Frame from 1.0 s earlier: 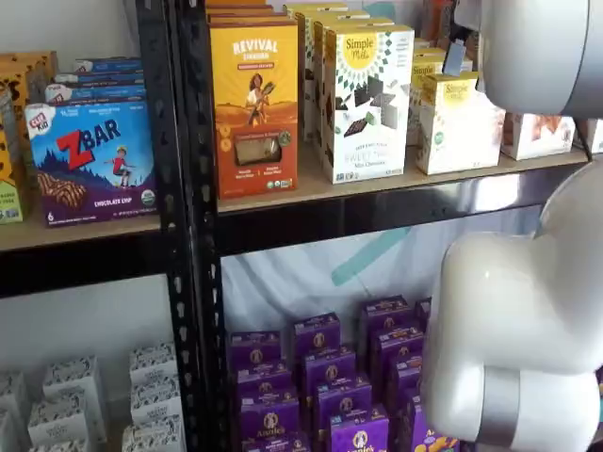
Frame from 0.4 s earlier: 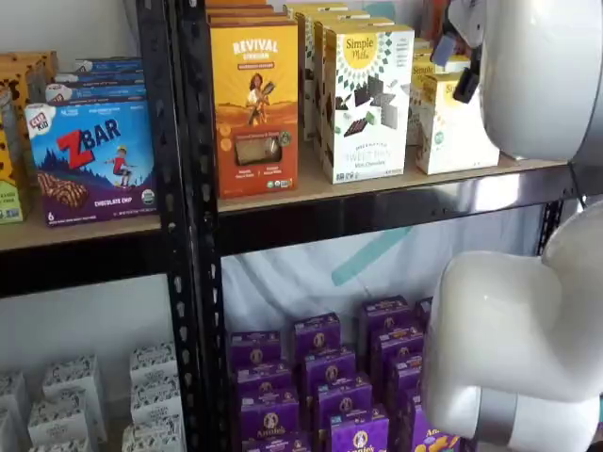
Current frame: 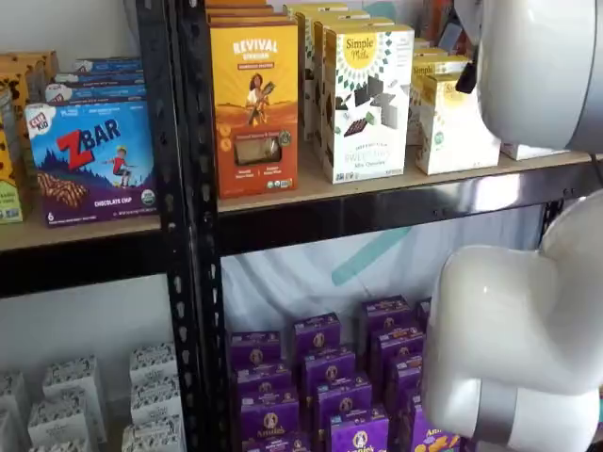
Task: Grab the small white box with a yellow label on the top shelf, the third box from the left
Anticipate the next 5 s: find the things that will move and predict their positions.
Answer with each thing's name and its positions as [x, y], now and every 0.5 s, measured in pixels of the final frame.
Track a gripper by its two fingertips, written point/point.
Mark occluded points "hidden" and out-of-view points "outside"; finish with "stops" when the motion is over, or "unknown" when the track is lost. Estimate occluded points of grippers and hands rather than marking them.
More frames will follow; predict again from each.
small white box with yellow label: [460, 123] [460, 123] [460, 123] [460, 123] [460, 123] [460, 123] [461, 123] [462, 123] [466, 125] [473, 127] [478, 129]
robot gripper: [446, 54]/[464, 91] [447, 66]/[471, 101] [448, 77]/[472, 110] [449, 86]/[471, 119] [448, 92]/[468, 122] [449, 93]/[468, 122] [453, 101]/[466, 122] [455, 103]/[466, 121] [460, 103]/[471, 122] [468, 103]/[480, 123] [474, 104]/[486, 124]

